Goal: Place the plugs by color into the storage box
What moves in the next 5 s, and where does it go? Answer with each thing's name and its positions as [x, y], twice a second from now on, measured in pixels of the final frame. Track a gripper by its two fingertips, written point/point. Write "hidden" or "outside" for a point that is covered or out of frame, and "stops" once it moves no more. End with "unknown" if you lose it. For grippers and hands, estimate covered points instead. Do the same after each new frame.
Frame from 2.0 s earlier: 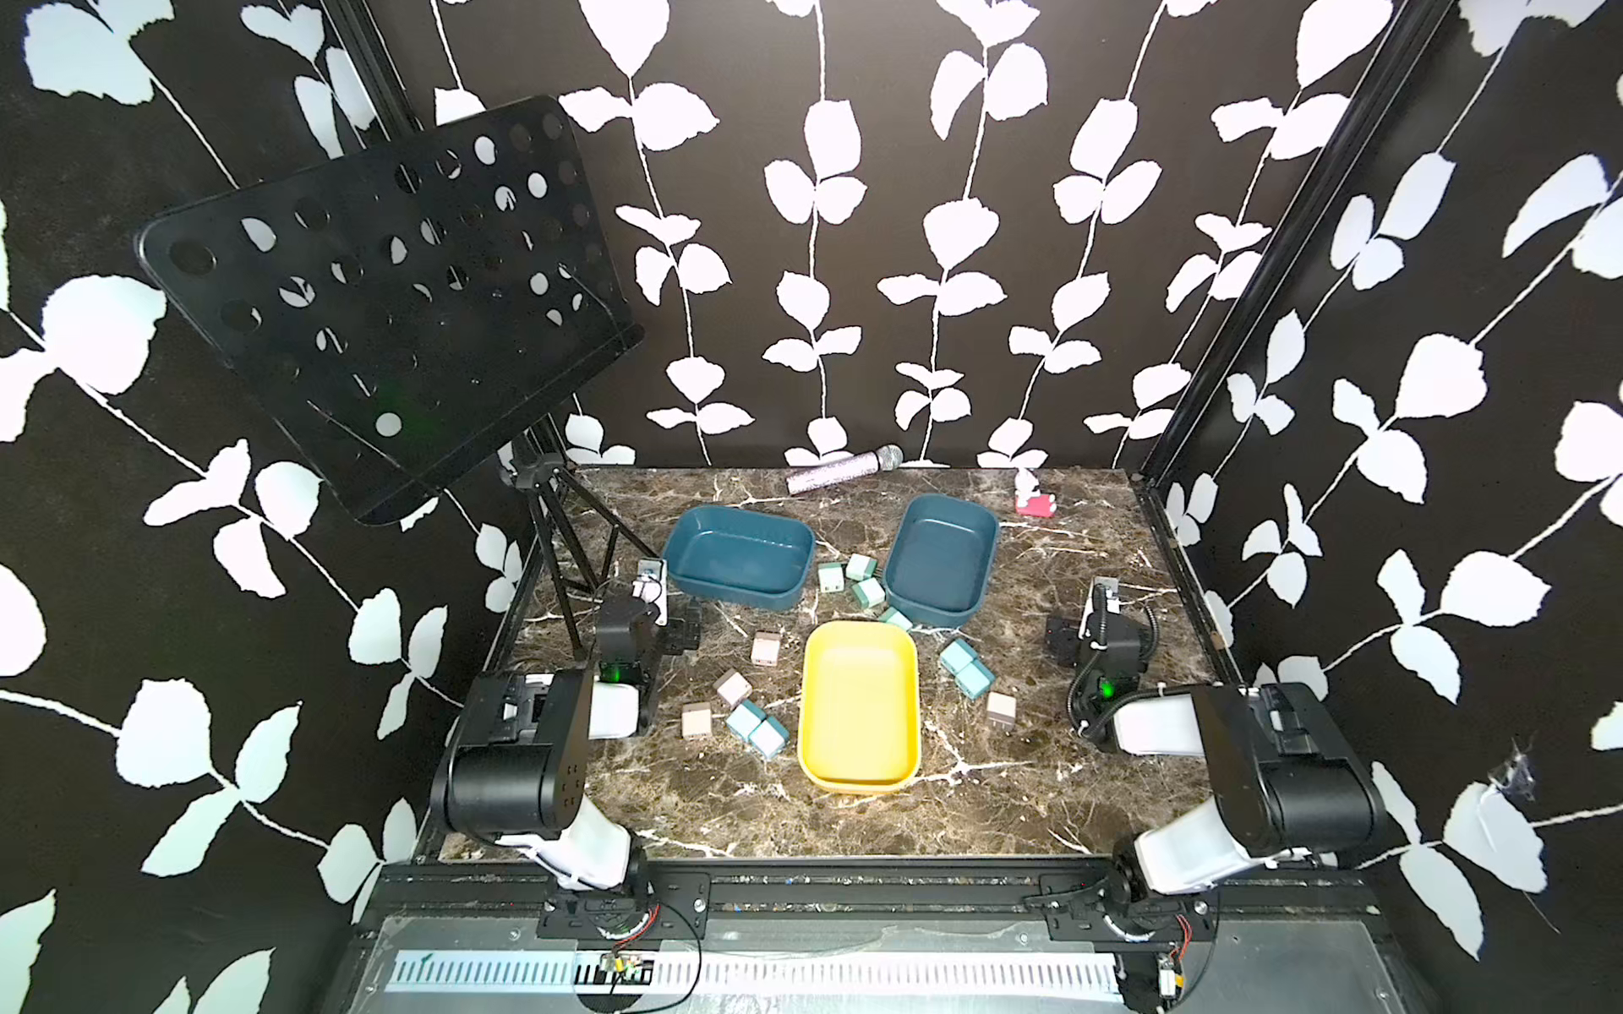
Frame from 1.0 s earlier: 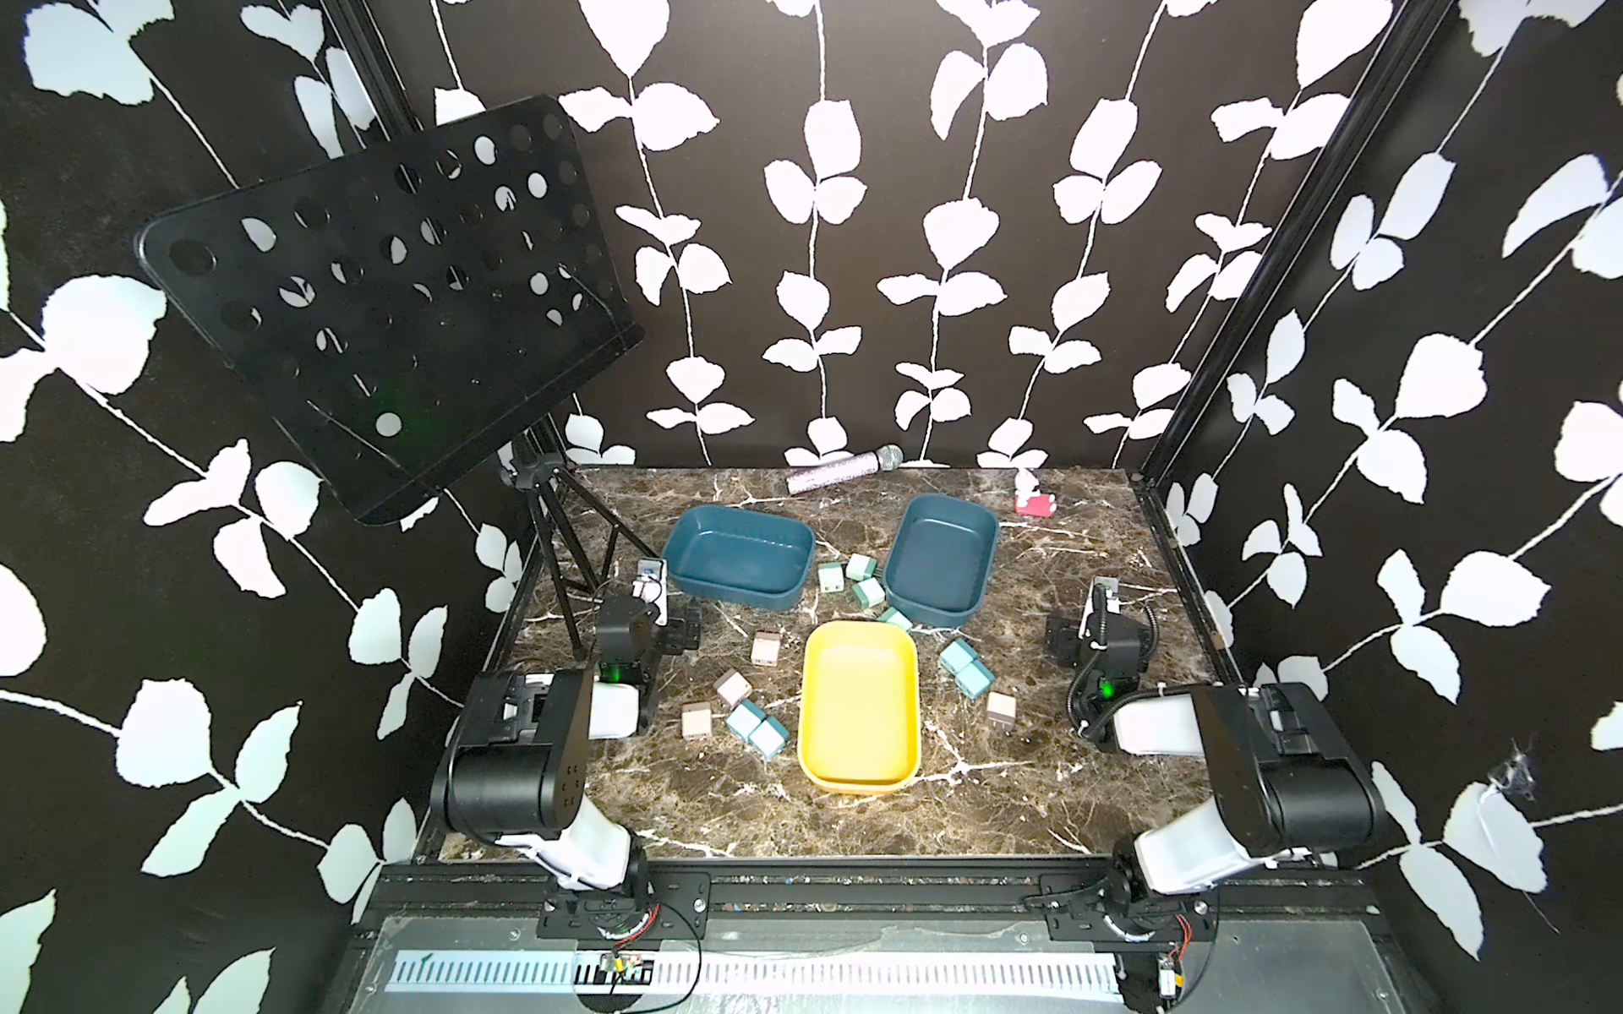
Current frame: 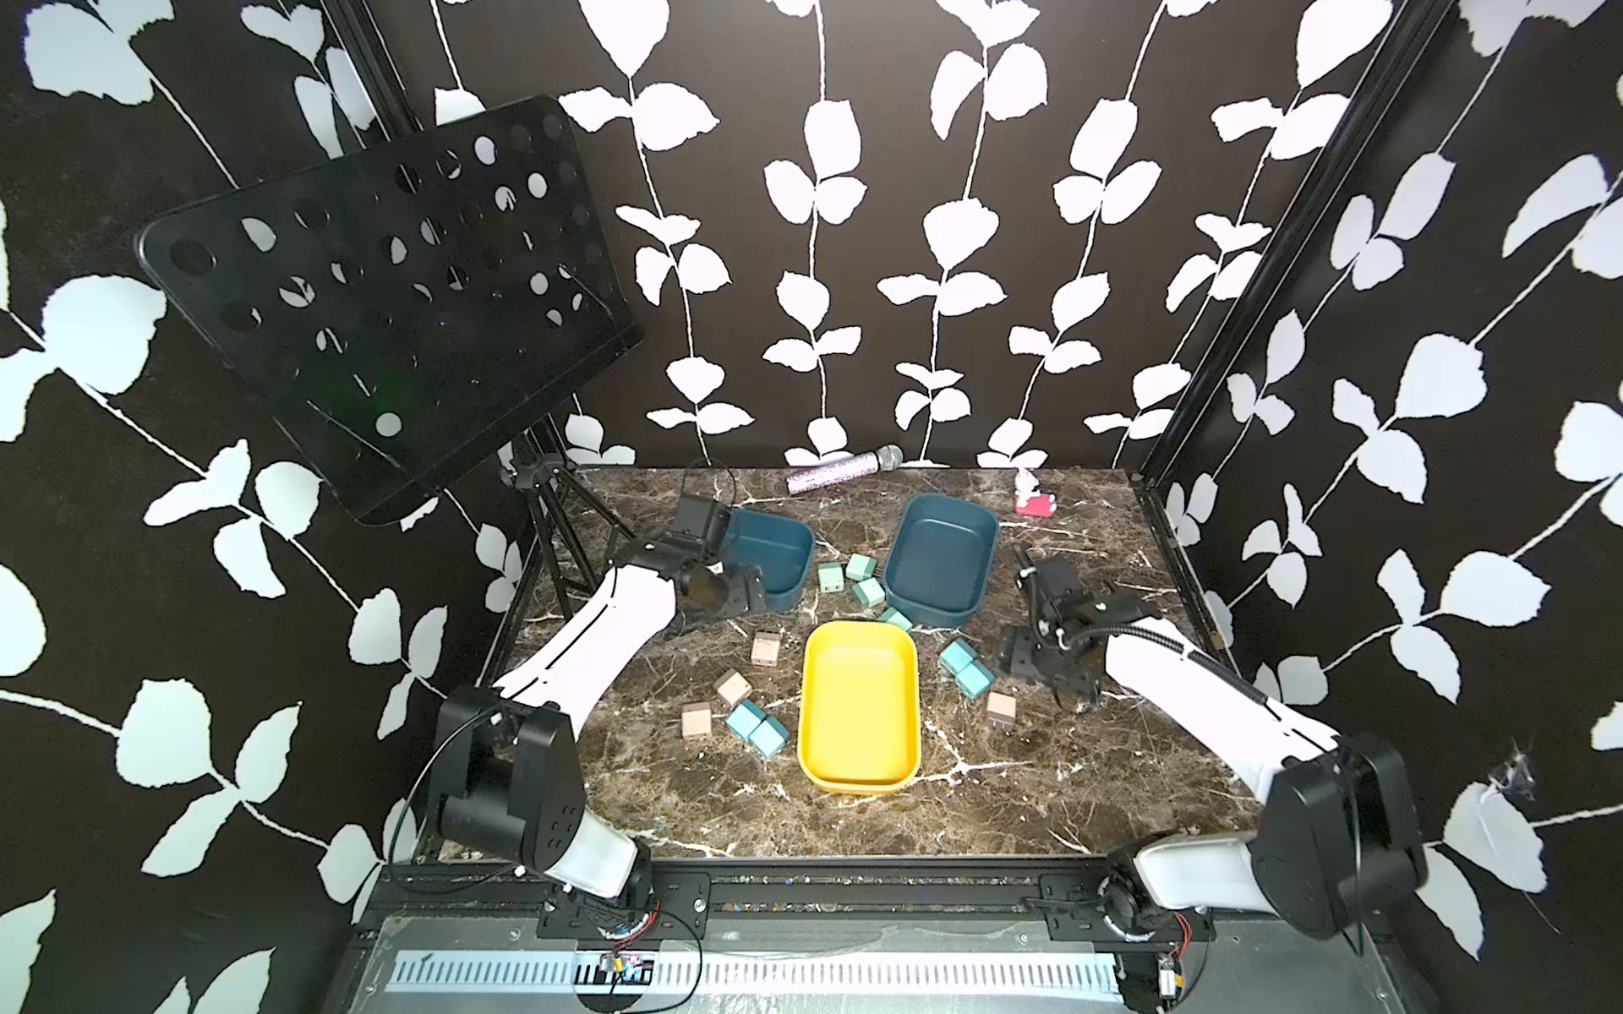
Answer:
pink plug: [1002, 707] [1002, 707] hidden hidden hidden hidden [844, 682] stops
robot's left gripper: [694, 610]/[753, 595] [707, 633]/[768, 624] [710, 651]/[771, 642] [714, 652]/[772, 643] [714, 653]/[771, 644] [693, 656]/[751, 642] [675, 683]/[735, 664] [680, 691]/[740, 672] [717, 656]/[768, 652] [742, 652]/[782, 653] [750, 655]/[772, 657]
robot's right gripper: [1005, 658]/[1064, 676] [998, 692]/[1036, 710] [985, 715]/[1019, 728] [984, 706]/[1008, 714] [963, 670]/[987, 676] [834, 665]/[858, 665] [831, 681]/[854, 681] [819, 680]/[858, 679] [831, 655]/[881, 657] [886, 682]/[937, 690] [885, 683]/[936, 693]

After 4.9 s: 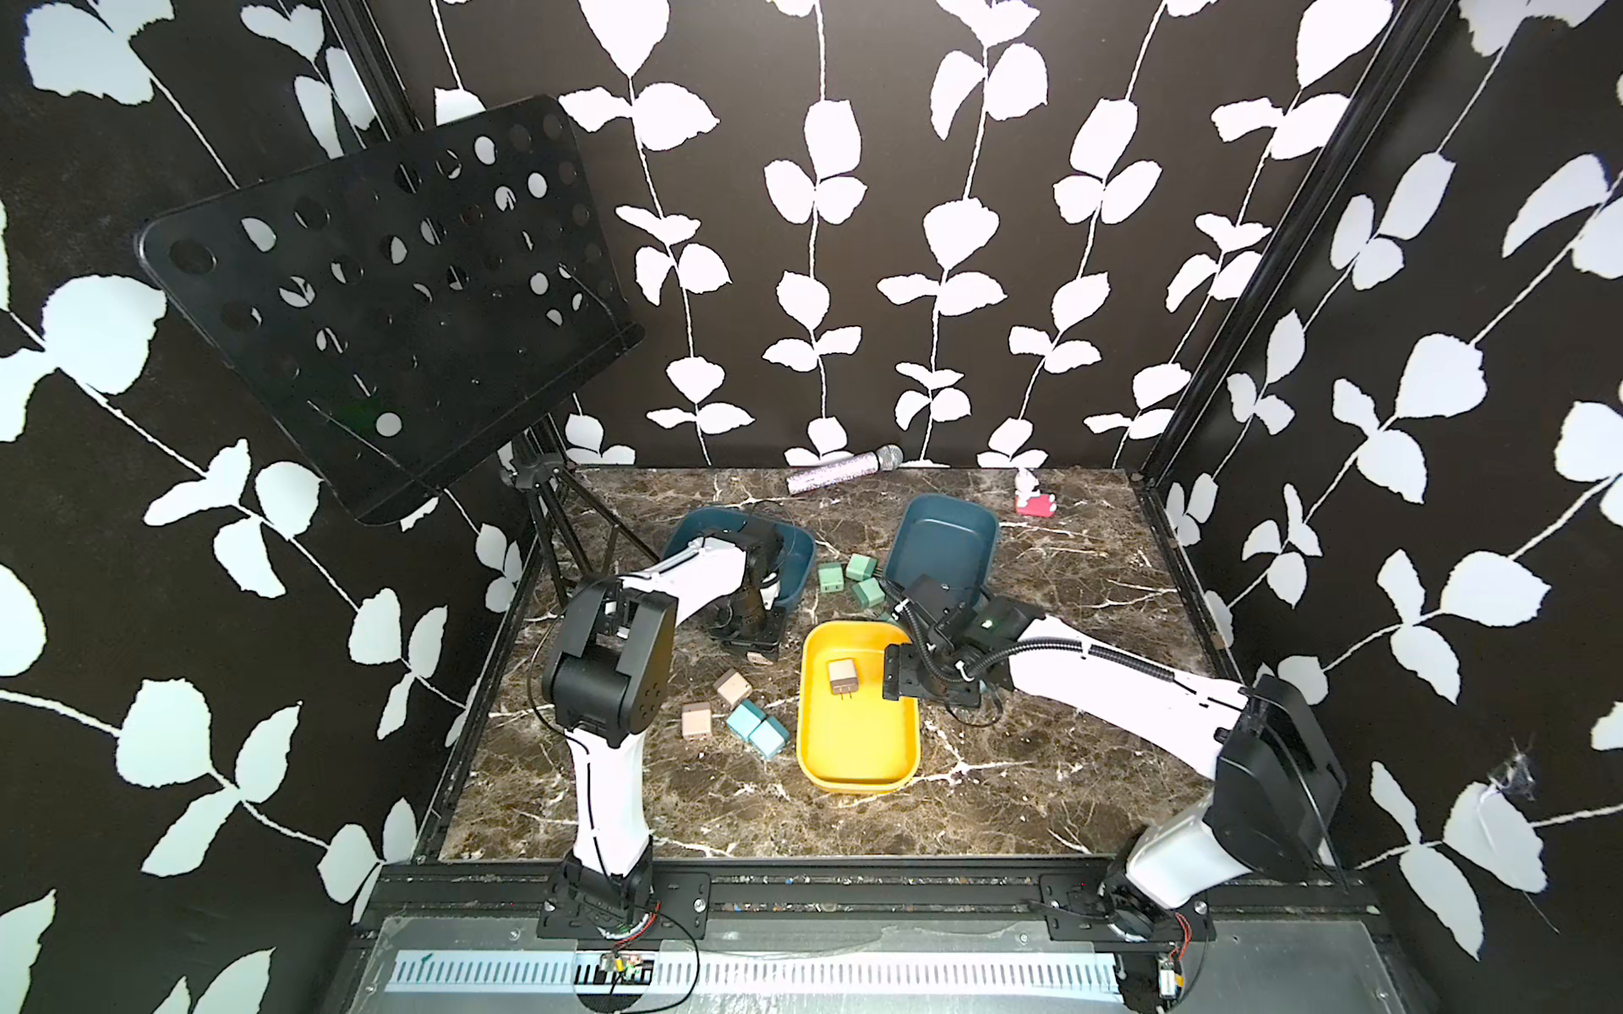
pink plug: [763, 651] hidden hidden hidden hidden [888, 674] [888, 674] [888, 674] [888, 674] hidden hidden
robot's left gripper: [751, 656]/[772, 659] [749, 626]/[772, 628] [825, 614]/[849, 617] [879, 675]/[902, 680] [874, 683]/[901, 688] [862, 623]/[909, 631] [705, 650]/[769, 638] [658, 735]/[719, 711] [672, 748]/[725, 728] [675, 745]/[703, 738] [679, 708]/[704, 702]
robot's right gripper: [886, 683]/[938, 693] [878, 678]/[928, 688] [916, 675]/[966, 692] [966, 695]/[1015, 719] [970, 699]/[1020, 724] [955, 686]/[1004, 709] [892, 648]/[940, 663] [860, 669]/[910, 679] stops

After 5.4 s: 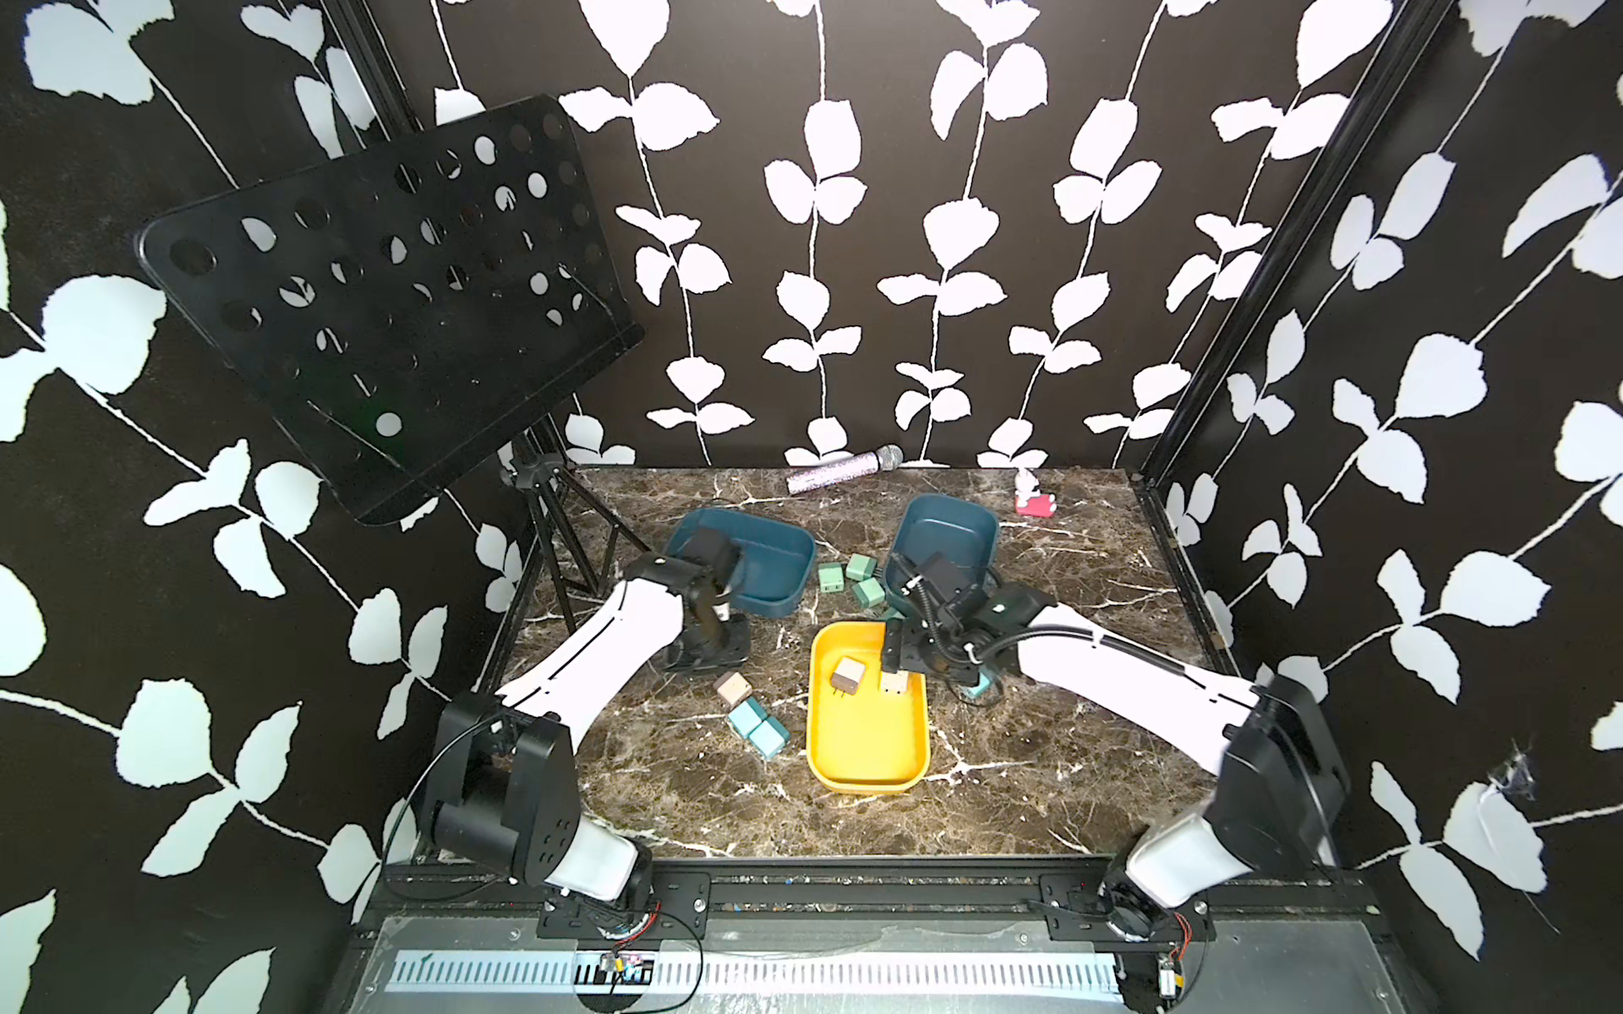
robot's left gripper: [715, 669]/[740, 666] [852, 661]/[877, 660] [890, 706]/[915, 709] [887, 721]/[913, 725] [874, 722]/[916, 730] [742, 619]/[804, 613] [707, 671]/[763, 658] [706, 672]/[757, 670] [704, 687]/[749, 691] [704, 692]/[745, 686] [687, 700]/[727, 689]
robot's right gripper: [883, 655]/[935, 667] [941, 666]/[993, 685] [969, 678]/[1021, 701] [971, 679]/[1023, 701] [967, 678]/[1019, 699] [954, 670]/[1004, 692] [937, 671]/[987, 690] [937, 676]/[987, 697] [930, 684]/[981, 704] stops

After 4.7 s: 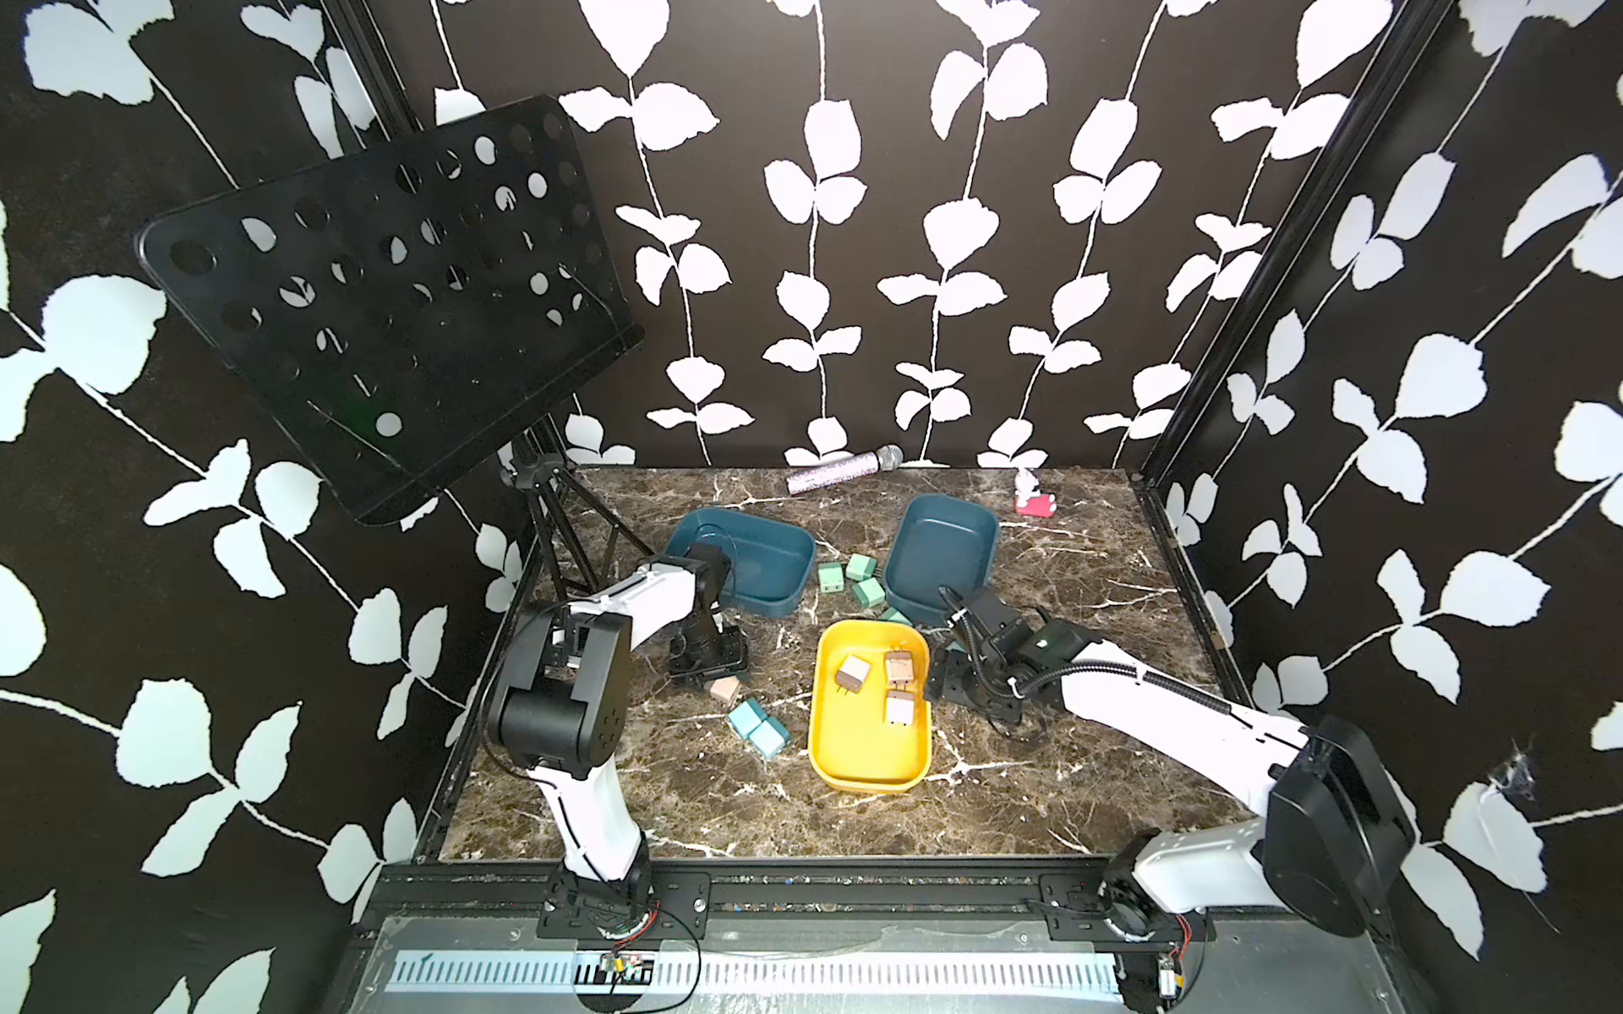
pink plug: [725, 684] [707, 690] [705, 692] [707, 690] [713, 689] [719, 687] [715, 692] [772, 648] [804, 661] [829, 688] [850, 710]
robot's left gripper: [700, 692]/[741, 683] [681, 705]/[727, 692] [680, 693]/[727, 688] [689, 702]/[732, 690] [700, 693]/[743, 672] [703, 688]/[745, 671] [706, 693]/[730, 689] [743, 640]/[769, 639] [838, 680]/[864, 685] [842, 704]/[868, 709] [835, 701]/[872, 709]
robot's right gripper: [927, 686]/[977, 705] [924, 686]/[975, 705] [923, 686]/[973, 704] [919, 693]/[970, 710] [912, 695]/[963, 711] [908, 690]/[958, 707] [909, 692]/[960, 709] [924, 687]/[975, 705] [971, 704]/[1022, 730] [971, 709]/[1021, 735] [954, 702]/[1005, 726]

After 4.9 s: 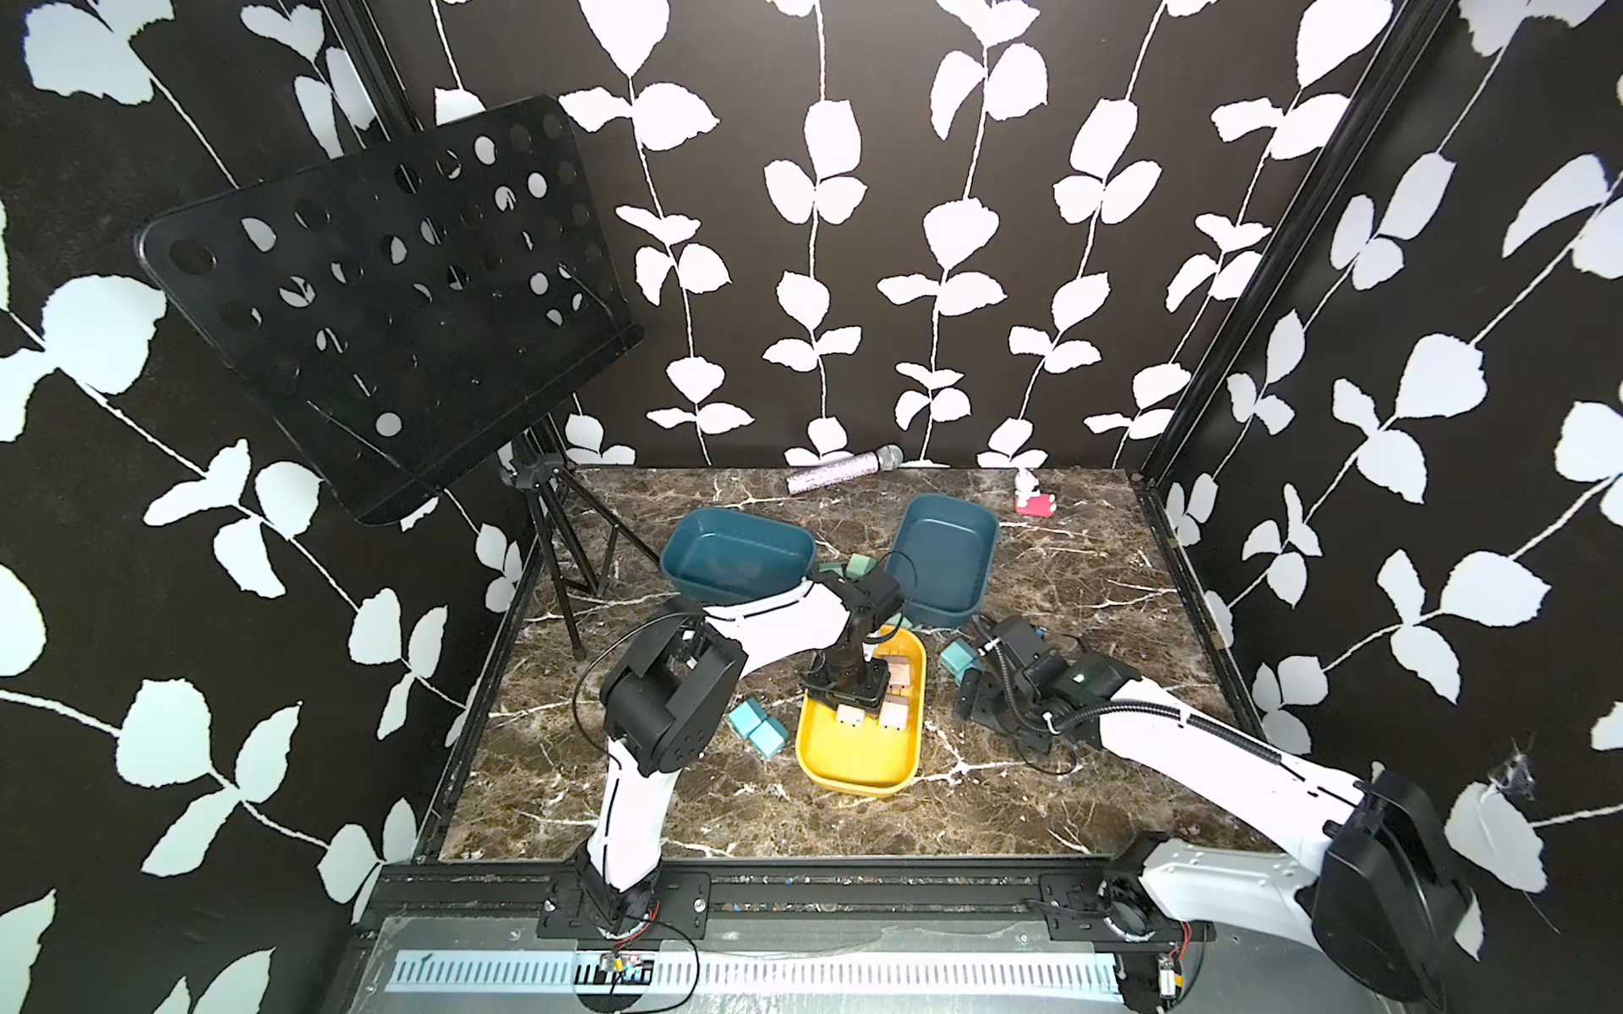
yellow tray: [862, 707] [862, 707] [862, 707] [863, 707] [870, 702] [888, 684] [930, 678] [983, 682] [1022, 682] [1047, 684] [1057, 689]
pink plug: hidden hidden hidden [860, 664] [865, 660] [887, 647] [929, 644] [983, 646] [1022, 646] [1045, 636] [1048, 640]
pink plug: [898, 672] [897, 672] [896, 672] [896, 671] [901, 667] [922, 654] [964, 657] [1018, 664] [1057, 664] [1079, 654] [1081, 658]
pink plug: [893, 715] [893, 715] [893, 715] [893, 715] [898, 710] [920, 690] [960, 686] [1011, 692] [1048, 694] [1071, 686] [1075, 691]
pink plug: [849, 710] [850, 710] [851, 710] [852, 709] [858, 702] [881, 684] [924, 671] [975, 667] [1017, 667] [1038, 663] [1042, 668]
robot's left gripper: [836, 704]/[872, 712] [802, 620]/[843, 620] [764, 679]/[805, 677] [797, 687]/[829, 687] [819, 680]/[827, 680] [831, 653]/[838, 653] [886, 645]/[892, 645] [940, 643]/[945, 643] [981, 643]/[986, 643] [1002, 660]/[1013, 659] [1003, 679]/[1043, 676]
robot's right gripper: [958, 702]/[1008, 727] [931, 678]/[981, 701] [898, 689]/[929, 700] [896, 692]/[921, 702] [906, 697]/[915, 700] [922, 667]/[931, 671] [977, 662]/[985, 666] [1029, 679]/[1035, 683] [1067, 688]/[1073, 691] [1091, 692]/[1099, 696] [1072, 686]/[1120, 706]

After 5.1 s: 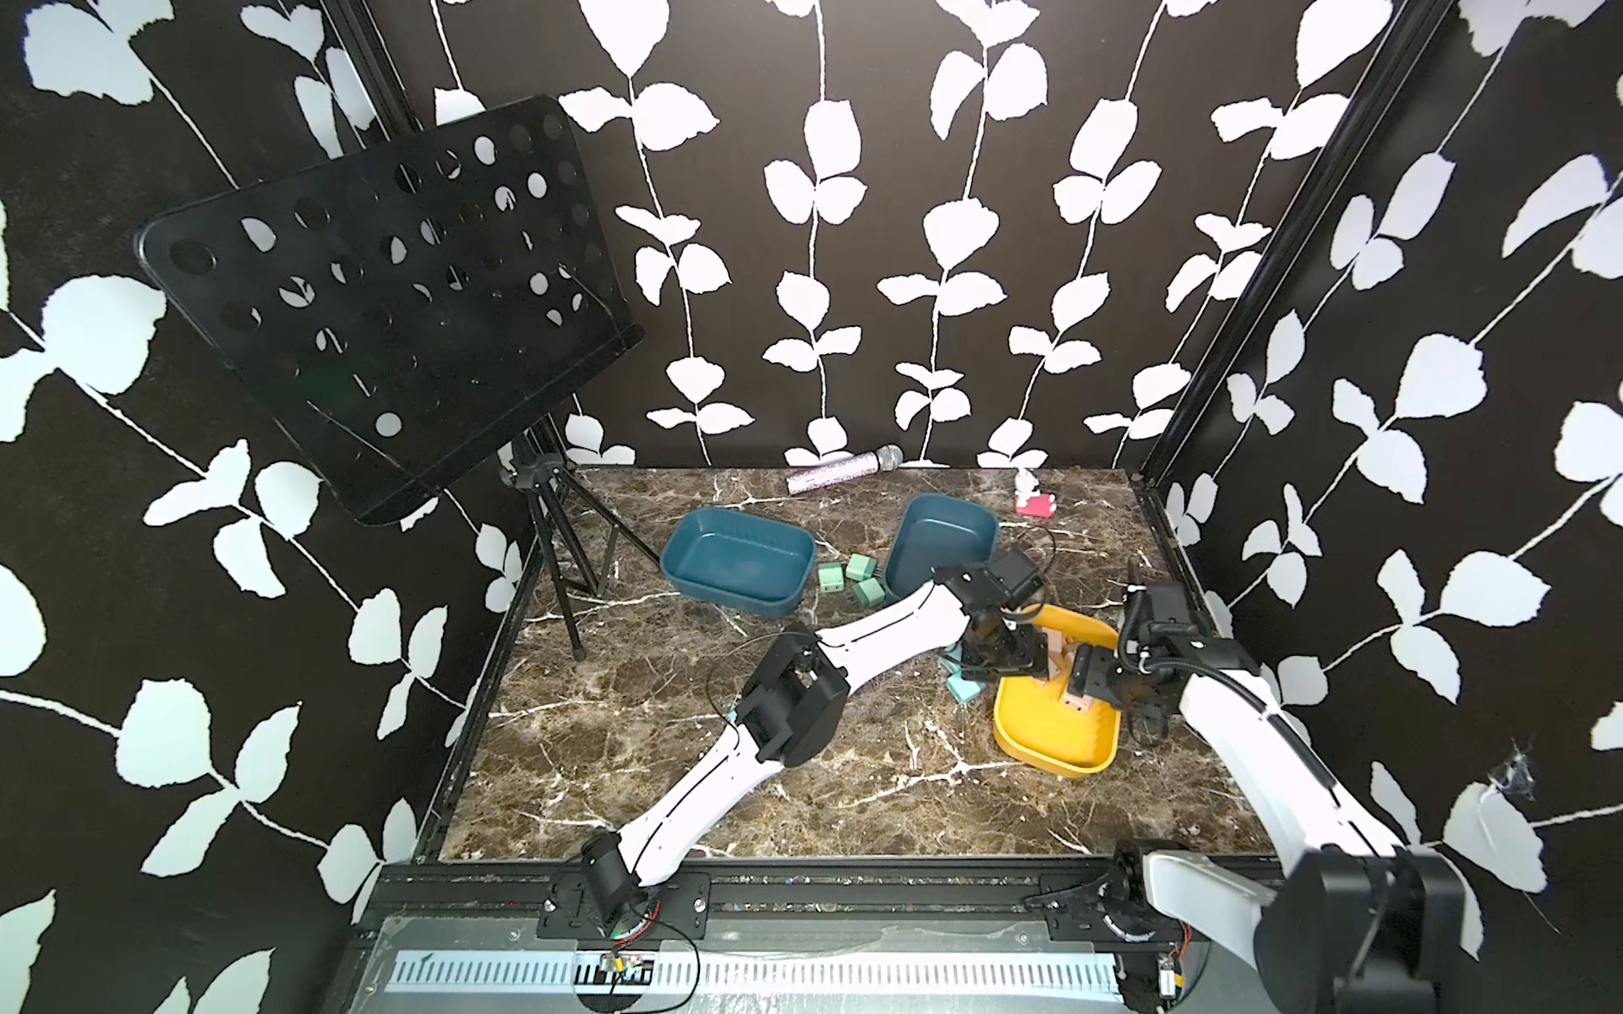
dark teal tray: [938, 558] [938, 558] [934, 557] [928, 555] [907, 587] [874, 635] [855, 685] [855, 702] stops
robot's left gripper: [997, 674]/[1045, 672] [836, 573]/[890, 568] [731, 654]/[783, 642] [730, 653]/[780, 641] [734, 642]/[783, 632] [700, 633]/[749, 618] [692, 643]/[740, 628] [694, 689]/[744, 675] [697, 713]/[748, 703] [711, 731]/[759, 729] [711, 723]/[756, 715]
robot's right gripper: [1075, 676]/[1128, 697] [1007, 579]/[1050, 601] [957, 554]/[986, 572] [967, 571]/[967, 571] [974, 536]/[975, 536] [935, 589]/[936, 590] [901, 695]/[902, 695] [903, 707]/[904, 707] [906, 705]/[940, 708] stops

